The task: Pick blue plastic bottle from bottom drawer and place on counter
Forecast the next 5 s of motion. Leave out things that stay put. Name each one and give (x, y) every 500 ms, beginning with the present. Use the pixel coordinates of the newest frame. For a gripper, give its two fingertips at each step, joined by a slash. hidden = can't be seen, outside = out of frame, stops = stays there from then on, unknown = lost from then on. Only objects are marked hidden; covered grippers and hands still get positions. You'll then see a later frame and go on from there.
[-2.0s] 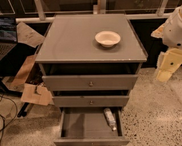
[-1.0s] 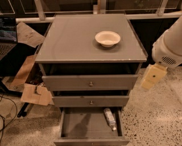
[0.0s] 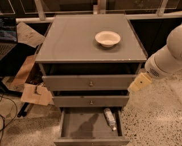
robot gripper with yellow fingers: (129, 91)/(131, 86) (129, 96)/(130, 91) (129, 100)/(130, 97) (124, 101)/(125, 98) (119, 102)/(120, 99) (112, 104)/(114, 102) (103, 107)/(105, 105) (101, 109)/(103, 107) (100, 113)/(102, 112) (99, 118)/(101, 117) (98, 120)/(100, 119)

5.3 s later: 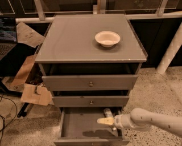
robot gripper with yellow fingers: (98, 121)/(100, 120) (96, 122)/(98, 122) (94, 124)/(96, 123) (94, 124)/(95, 123) (95, 122)/(97, 122) (94, 120)/(95, 120) (96, 116)/(97, 117) (96, 116)/(98, 117) (98, 117)/(99, 118) (99, 118)/(100, 119) (99, 118)/(100, 119)

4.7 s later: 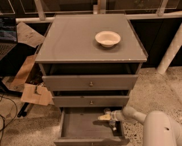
blue-labelled plastic bottle: (110, 119) (110, 119) (110, 119) (110, 119) (108, 120) (106, 120) (106, 120) (106, 120) (109, 120) (111, 125) (112, 128)
robot gripper with yellow fingers: (98, 118)/(100, 119) (99, 118)/(100, 119) (100, 118)/(100, 119) (100, 118)/(101, 119) (101, 118)/(102, 119) (102, 117)/(103, 119) (102, 117)/(103, 119) (103, 117)/(103, 118) (105, 118)/(106, 118) (107, 123)/(108, 122) (108, 126)/(109, 124)

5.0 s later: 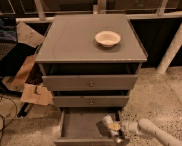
blue-labelled plastic bottle: (112, 128) (111, 126) (109, 119) (111, 114) (110, 113) (110, 112) (107, 110) (104, 105) (103, 94) (104, 84) (105, 83)
robot gripper with yellow fingers: (108, 126)/(109, 124) (107, 124)/(108, 121) (106, 117)/(107, 114) (107, 113)/(109, 108) (107, 112)/(108, 107) (106, 113)/(107, 105) (102, 113)/(105, 102) (99, 108)/(102, 96) (97, 98)/(102, 86) (98, 86)/(104, 75) (98, 85)/(104, 74)

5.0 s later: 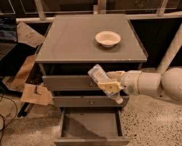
blue-labelled plastic bottle: (105, 83) (106, 78) (111, 67) (120, 57) (129, 48) (131, 39) (130, 31) (129, 31) (128, 33) (128, 35) (129, 37)
robot gripper with yellow fingers: (98, 85)/(104, 74) (100, 80)/(106, 70) (105, 69)/(111, 58) (113, 59)/(120, 48) (122, 49)/(130, 40) (124, 41)/(132, 32) (123, 32)/(131, 23) (122, 32)/(130, 24) (121, 34)/(129, 27) (121, 35)/(128, 29) (121, 36)/(128, 31)

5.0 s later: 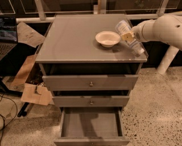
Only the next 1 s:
blue-labelled plastic bottle: (129, 37) (133, 38) (134, 38)
robot gripper with yellow fingers: (121, 36)/(128, 31) (124, 37)/(131, 32) (126, 37)/(133, 33)

